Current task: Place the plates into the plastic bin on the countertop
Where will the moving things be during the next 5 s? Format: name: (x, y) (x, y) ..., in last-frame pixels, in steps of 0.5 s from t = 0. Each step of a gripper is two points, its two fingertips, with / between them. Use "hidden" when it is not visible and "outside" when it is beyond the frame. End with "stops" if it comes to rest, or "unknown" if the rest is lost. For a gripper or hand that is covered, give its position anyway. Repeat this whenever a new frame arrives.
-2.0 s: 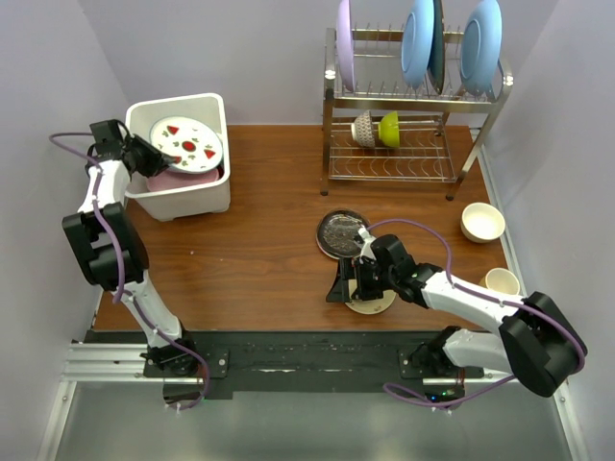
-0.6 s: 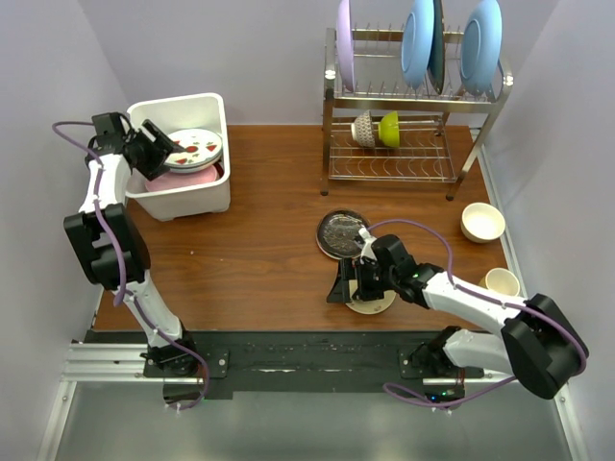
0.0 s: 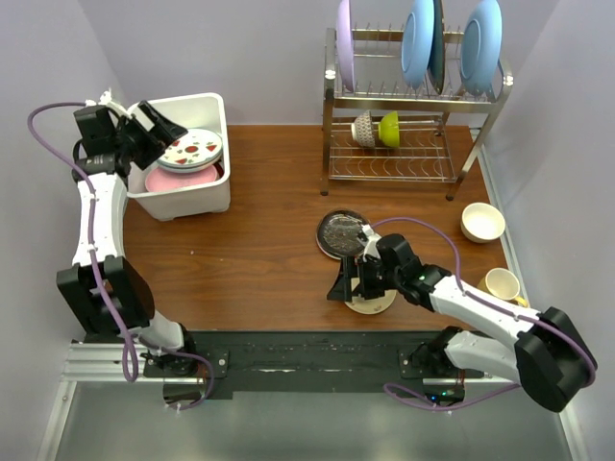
robot's left gripper: (165, 149)/(186, 130) (198, 151)/(221, 138) (240, 188)/(267, 183) (277, 248)/(303, 246) (314, 274)/(340, 274) (324, 280)/(348, 279) (336, 286)/(352, 285) (346, 290)/(351, 290) (348, 293)/(348, 293) (340, 296)/(340, 296) (337, 296)/(344, 296)
robot's right gripper: (328, 296)/(351, 293) (330, 295)/(352, 292) (335, 293)/(359, 290) (350, 288)/(380, 290) (364, 288)/(395, 292) (375, 289)/(406, 295) (375, 287)/(407, 295) (375, 286)/(406, 294) (375, 286)/(406, 294) (369, 291)/(399, 298) (383, 289)/(385, 290)

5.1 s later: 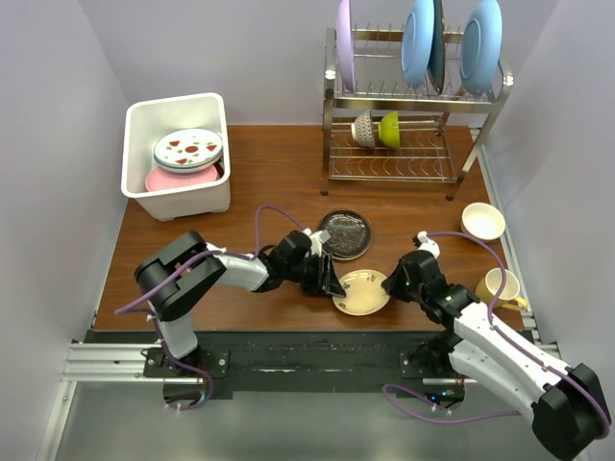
pale yellow floral plate: (361, 292) (363, 295) (362, 301) (364, 304) (357, 300) (340, 282) (325, 253) (314, 222) (294, 173) (260, 135) (220, 122)
robot's left gripper: (337, 296)/(346, 296) (341, 300)/(350, 298) (345, 308)/(355, 306) (347, 306)/(348, 306) (341, 302)/(342, 302) (323, 286)/(324, 286) (304, 256)/(304, 256) (294, 227)/(295, 227) (276, 180)/(276, 180) (244, 145)/(244, 145) (204, 135)/(205, 134)
robot's right gripper: (383, 286)/(384, 286) (386, 283)/(387, 284) (384, 285)/(385, 285) (378, 290)/(393, 293) (369, 284)/(397, 290) (368, 279)/(395, 285) (367, 279)/(393, 285) (365, 280)/(391, 285) (362, 279)/(389, 284) stops

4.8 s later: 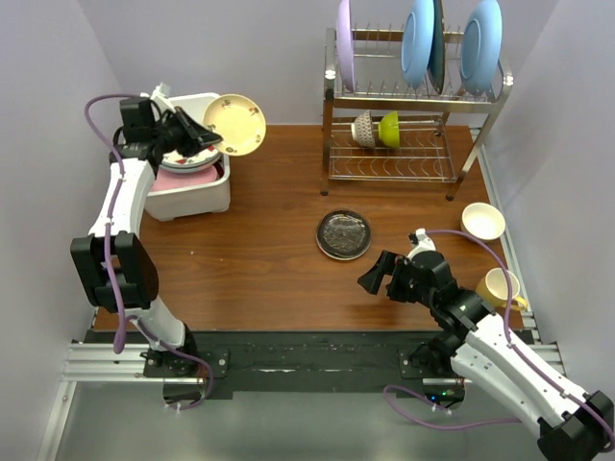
pale yellow floral plate: (234, 125) (197, 116) (186, 131) (186, 142) (188, 143) (191, 143) stops
robot's left gripper: (219, 138)/(220, 138) (185, 132)/(186, 132) (172, 145)/(172, 145) (177, 156)/(177, 156) (179, 157)/(180, 155) (183, 162)/(188, 153) (181, 179)/(193, 160) (178, 149)/(195, 131) (249, 176)/(271, 167) (281, 226)/(304, 220) (289, 258)/(312, 253)
robot's right gripper: (359, 280)/(386, 285) (359, 282)/(385, 287) (357, 282)/(383, 288) (356, 283)/(382, 289) (355, 283)/(381, 289) (353, 283)/(379, 288) (352, 283)/(377, 289) (353, 282)/(378, 288) (358, 282)/(385, 290) (350, 267)/(378, 276) (362, 246)/(380, 255)

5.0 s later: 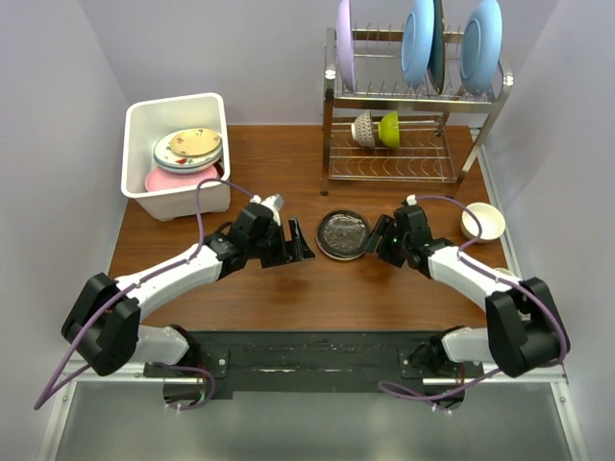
clear glass plate: (343, 233) (343, 232) (344, 231) (343, 234) (342, 240) (341, 245) (340, 248) (339, 249) (338, 251) (332, 245) (313, 212)
robot's left gripper: (290, 260)/(313, 256) (295, 269)/(319, 265) (296, 272)/(319, 268) (297, 265)/(321, 261) (301, 258)/(324, 253) (305, 259)/(325, 254) (316, 257)/(327, 254) (323, 255)/(323, 255) (321, 256)/(321, 255) (315, 252)/(315, 252) (294, 215)/(294, 215)
robot's right gripper: (362, 246)/(379, 255) (366, 243)/(372, 246) (367, 241)/(367, 241) (367, 242)/(367, 242) (365, 243)/(366, 243) (366, 250)/(366, 251) (364, 253)/(364, 253) (366, 259)/(366, 259) (359, 257)/(370, 262) (355, 252)/(377, 262) (355, 254)/(378, 264)

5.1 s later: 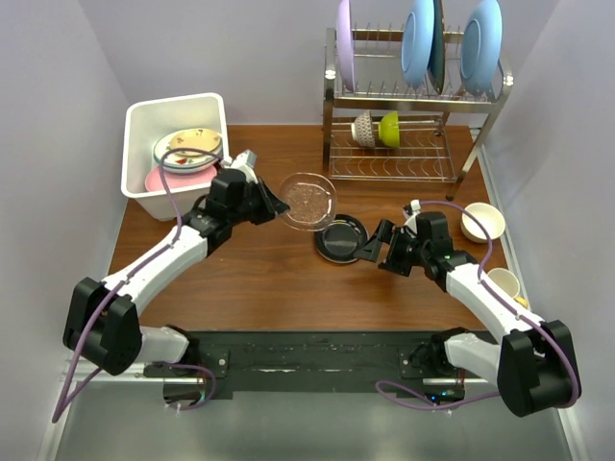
clear glass plate: (307, 202) (268, 160) (234, 129) (208, 119) (191, 120) (184, 122) (188, 135) (190, 139) stops
robot's left gripper: (287, 207)/(287, 207) (246, 166)/(246, 166) (215, 137)/(215, 136) (192, 128)/(193, 127) (174, 134)/(174, 134) (171, 135)/(171, 135) (175, 146)/(176, 146) (176, 152)/(179, 148) (173, 154)/(185, 137) (172, 131)/(188, 114) (221, 156)/(242, 148)
robot's right gripper: (356, 255)/(378, 265) (357, 261)/(379, 271) (357, 266)/(379, 276) (357, 271)/(380, 282) (357, 272)/(379, 283) (356, 271)/(379, 282) (356, 272)/(379, 282) (356, 272)/(379, 282) (356, 272)/(379, 282) (357, 272)/(380, 283) (359, 266)/(382, 277)

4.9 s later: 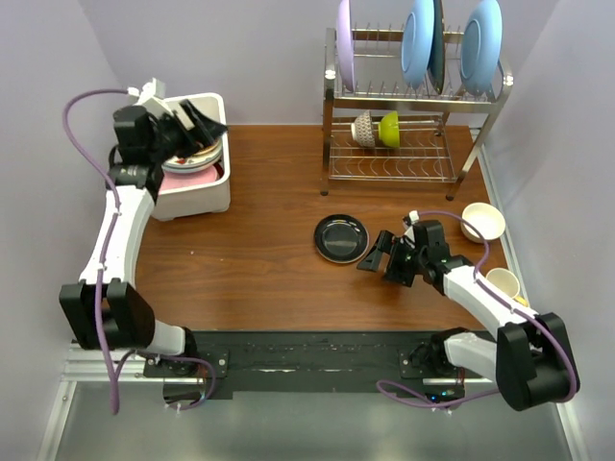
small off-white plate: (341, 239) (341, 239) (340, 240) (336, 243) (333, 246) stops
robot's left gripper: (205, 137)/(226, 128) (254, 194)/(277, 190) (287, 221)/(310, 218) (289, 233)/(311, 231) (290, 244)/(312, 242) (297, 248)/(309, 247) (305, 239)/(311, 238) (307, 238)/(307, 238) (310, 238)/(310, 238) (315, 235)/(315, 235) (316, 239)/(316, 239)
robot's right gripper: (358, 266)/(382, 277) (358, 264)/(379, 274) (354, 254)/(366, 262) (355, 254)/(360, 257) (353, 255)/(355, 256) (353, 254)/(355, 256) (352, 254)/(355, 256) (351, 254)/(355, 256) (346, 251)/(361, 258) (348, 257)/(360, 263) (352, 251)/(361, 255)

